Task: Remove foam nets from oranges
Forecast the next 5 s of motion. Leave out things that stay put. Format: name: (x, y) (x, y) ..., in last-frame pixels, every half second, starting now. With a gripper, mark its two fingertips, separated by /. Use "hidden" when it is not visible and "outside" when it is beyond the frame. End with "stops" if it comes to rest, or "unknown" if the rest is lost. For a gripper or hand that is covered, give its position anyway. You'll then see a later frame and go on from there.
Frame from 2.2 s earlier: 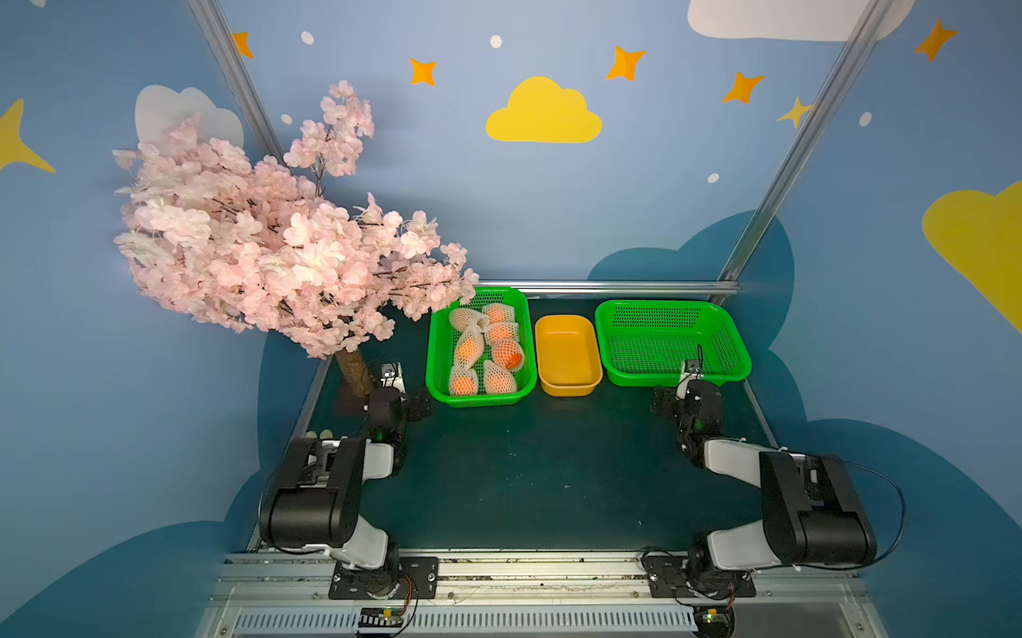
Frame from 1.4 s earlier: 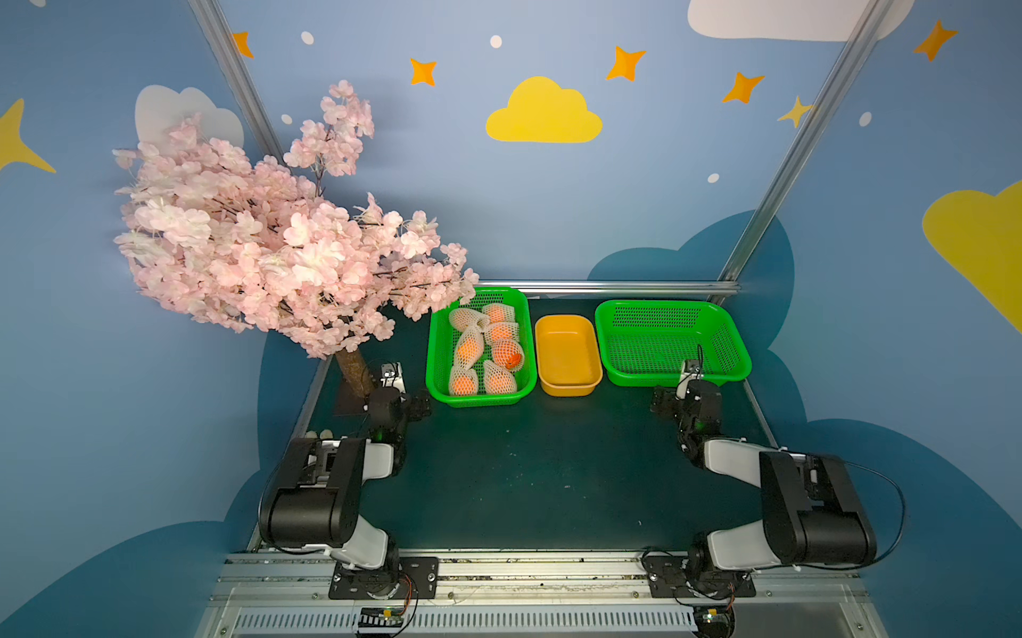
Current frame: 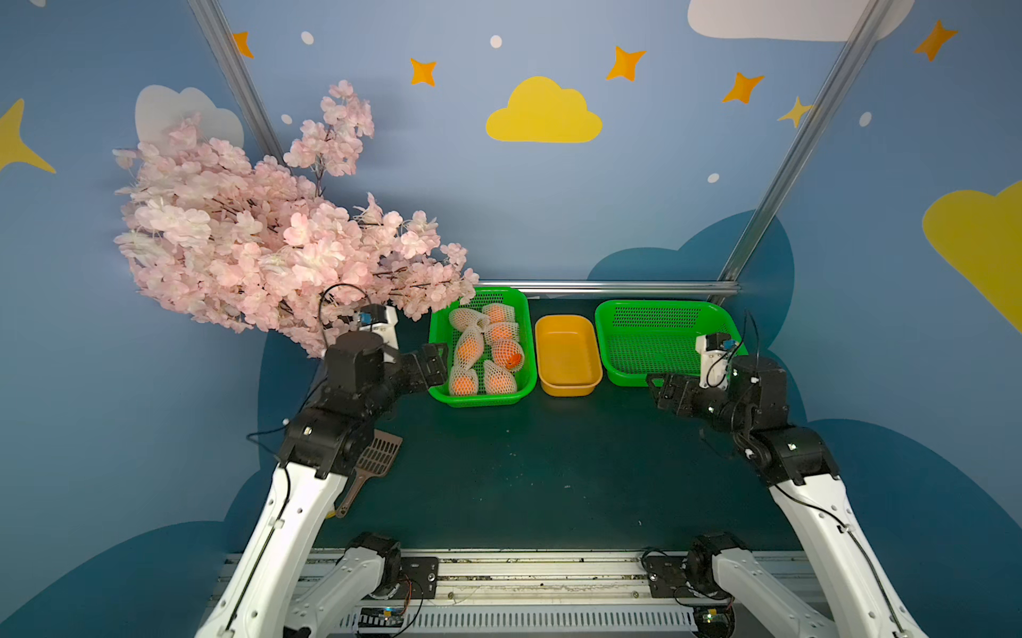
orange: (500, 381) (500, 381) (500, 381) (500, 381) (500, 382) (499, 382) (498, 381) (513, 388) (549, 437) (563, 463) (562, 467)
white foam net: (500, 378) (500, 378) (500, 378) (500, 378) (500, 379) (499, 379) (498, 378) (514, 385) (550, 433) (565, 459) (564, 463)
left gripper: (447, 346)/(449, 373) (517, 338)/(517, 357) (517, 343)/(515, 361) (518, 351)/(513, 366) (521, 366)/(505, 380) (516, 377)/(487, 388) (513, 373)/(487, 380) (526, 380)/(503, 385) (563, 429)/(538, 433) (580, 451)/(549, 456) (577, 444)/(541, 452)
right gripper: (648, 376)/(653, 400) (602, 378)/(612, 399) (599, 388)/(608, 407) (600, 395)/(608, 414) (601, 398)/(609, 417) (601, 400)/(609, 419) (597, 405)/(607, 424) (605, 402)/(614, 420) (617, 409)/(627, 423) (620, 417)/(637, 433) (611, 425)/(638, 445)

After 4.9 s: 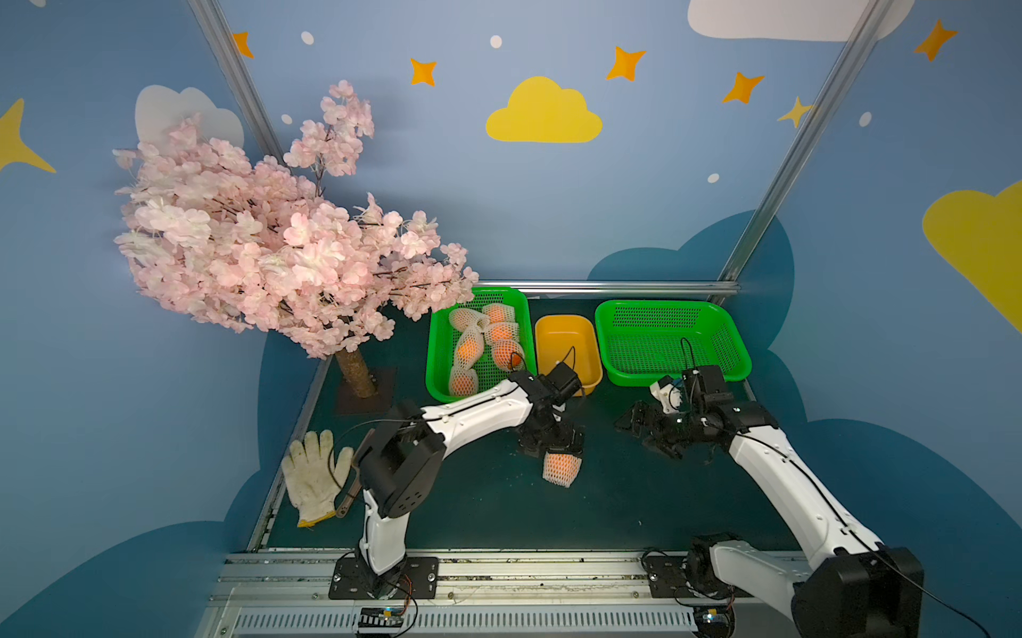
white foam net: (562, 464) (571, 460) (572, 461) (575, 459) (576, 447) (575, 447) (573, 447) (570, 446) (572, 443) (576, 434) (578, 420)
left gripper: (581, 450)/(541, 456) (562, 422)/(540, 436) (552, 418)/(538, 432) (550, 427)/(535, 440) (554, 425)/(542, 436) (562, 427)/(552, 439) (567, 430)/(559, 441) (569, 435)/(562, 441) (571, 430)/(568, 434) (572, 419)/(569, 423) (573, 407)/(570, 412)
right gripper: (616, 424)/(645, 445) (590, 428)/(609, 446) (572, 432)/(589, 451) (576, 441)/(583, 447) (577, 433)/(581, 438) (578, 434)/(581, 440) (576, 436)/(580, 442) (573, 437)/(578, 443) (575, 432)/(581, 439) (583, 422)/(588, 431) (588, 419)/(593, 427)

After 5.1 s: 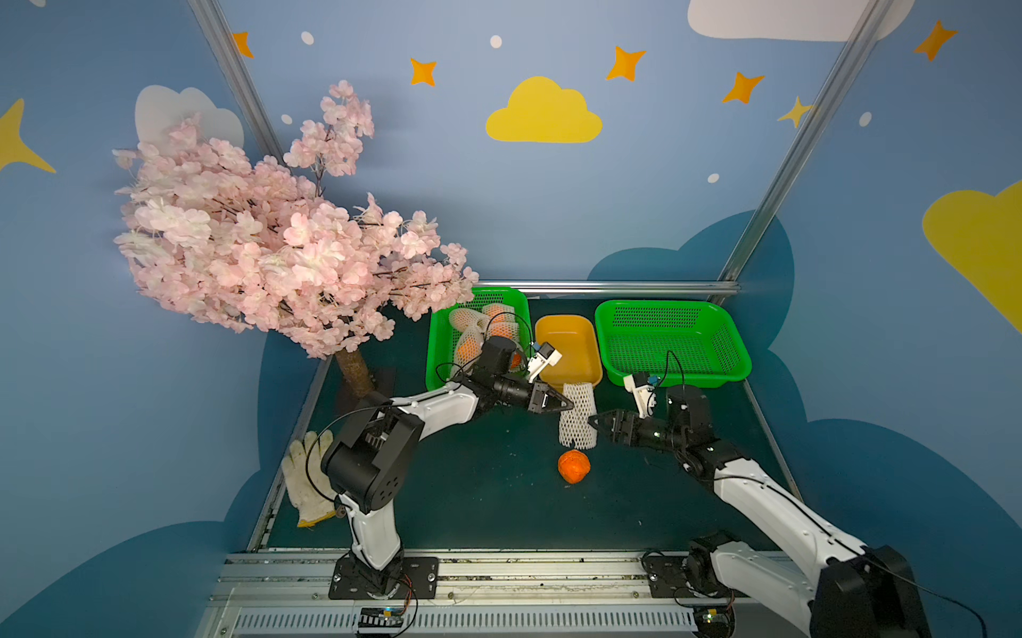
white foam net: (578, 416) (577, 402) (573, 357) stops
left gripper: (573, 404)/(570, 408) (571, 395)/(567, 400) (551, 362)/(546, 368) (547, 394)/(539, 408) (543, 426)/(532, 448) (546, 425)/(533, 447) (545, 418)/(530, 440) (531, 402)/(514, 429) (525, 402)/(510, 429) (515, 405)/(500, 432) (509, 406)/(495, 434)
right gripper: (589, 418)/(594, 426) (579, 393)/(583, 399) (578, 349)/(581, 354) (568, 348)/(572, 352) (557, 346)/(564, 349) (563, 352)/(581, 360) (569, 354)/(592, 365) (580, 432)/(597, 442) (569, 458)/(591, 463) stops

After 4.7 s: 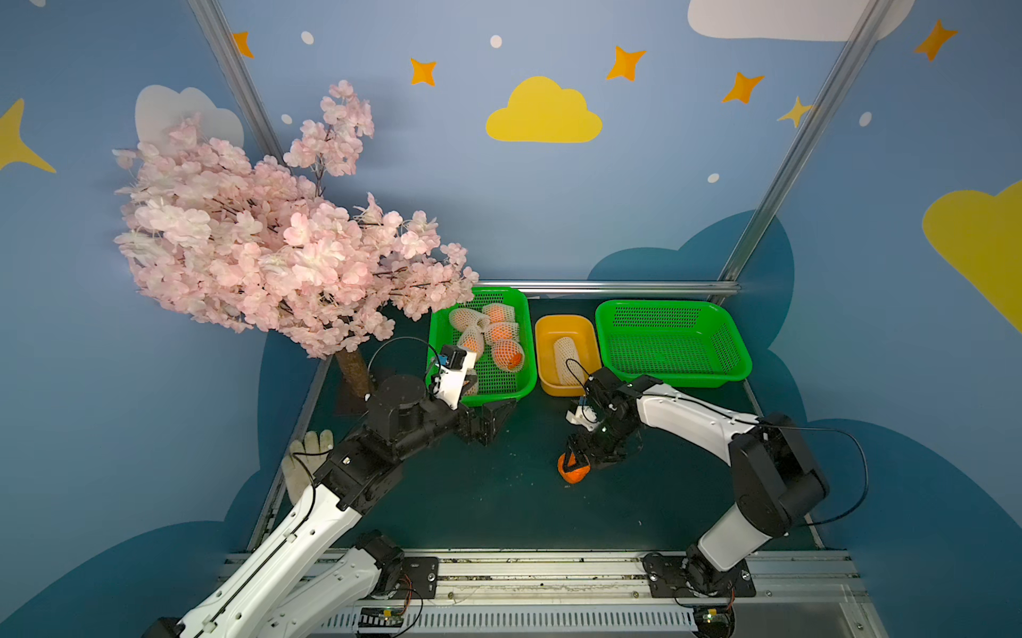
orange: (573, 466) (573, 466) (577, 460) (620, 379) (640, 347) (628, 355) (620, 364) (623, 368) stops
left gripper: (513, 404)/(498, 432) (507, 408)/(492, 435) (501, 408)/(487, 437) (514, 408)/(500, 434) (519, 410)/(504, 434) (523, 402)/(511, 425) (523, 377)/(513, 396) (524, 358)/(507, 378) (523, 349)/(496, 373) (519, 343)/(492, 370) (516, 341)/(494, 365)
right gripper: (564, 463)/(589, 466) (562, 457)/(589, 460) (566, 452)/(592, 454) (609, 367)/(636, 376) (630, 337)/(654, 348) (617, 347)/(641, 356) (609, 356)/(634, 366) (610, 345)/(637, 355) (600, 347)/(626, 353) (596, 370)/(618, 374) (597, 379)/(618, 384)

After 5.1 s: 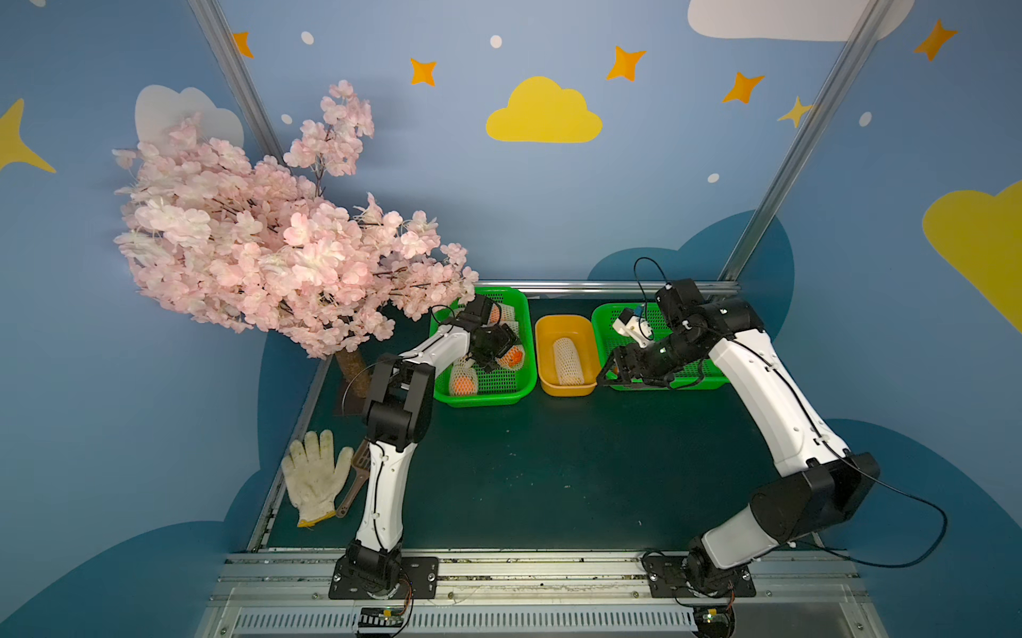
orange: (511, 356) (511, 356) (518, 362) (537, 435) (545, 468) (541, 474) stops
white foam net: (509, 354) (509, 354) (516, 360) (536, 432) (545, 466) (541, 472) stops
left gripper: (516, 341)/(495, 364) (516, 343)/(496, 361) (528, 351)/(507, 367) (549, 427)/(529, 437) (558, 458)/(534, 466) (541, 419)/(530, 437) (523, 420)/(512, 438) (528, 434)/(517, 448) (534, 445)/(525, 455) (539, 456)/(531, 464) (542, 457)/(535, 463)
right gripper: (597, 380)/(618, 384) (596, 380)/(618, 386) (598, 382)/(619, 389) (601, 396)/(623, 406) (595, 413)/(618, 427) (583, 421)/(605, 440) (567, 430)/(586, 446) (554, 441)/(573, 452) (545, 451)/(563, 457) (543, 457)/(557, 460) (543, 455)/(549, 458)

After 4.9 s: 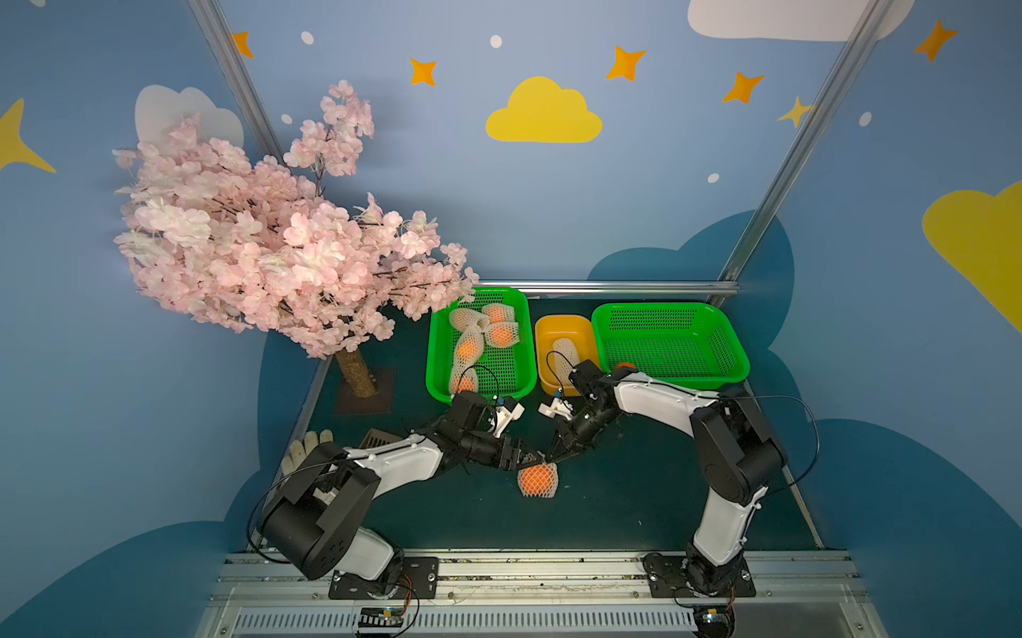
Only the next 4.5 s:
orange: (538, 478) (540, 472) (544, 471) (547, 471) (560, 478) stops
white foam net: (538, 475) (541, 467) (545, 466) (549, 464) (555, 457) (551, 441) (557, 429) (563, 417) (568, 397) (573, 372)
left gripper: (541, 458)/(533, 464) (543, 455)/(538, 461) (547, 452)/(542, 457) (549, 450)/(544, 455) (554, 441)/(549, 446) (548, 425)/(545, 430) (556, 413)/(552, 418) (564, 400)/(559, 405) (563, 376)/(558, 381) (557, 346)/(554, 354)
right gripper: (543, 458)/(549, 461) (545, 447)/(549, 450) (548, 445)/(553, 450) (554, 442)/(559, 448) (568, 425)/(574, 439) (569, 418)/(576, 430) (568, 420)/(575, 429) (566, 417)/(572, 425) (571, 397)/(574, 403) (575, 373)/(578, 378)

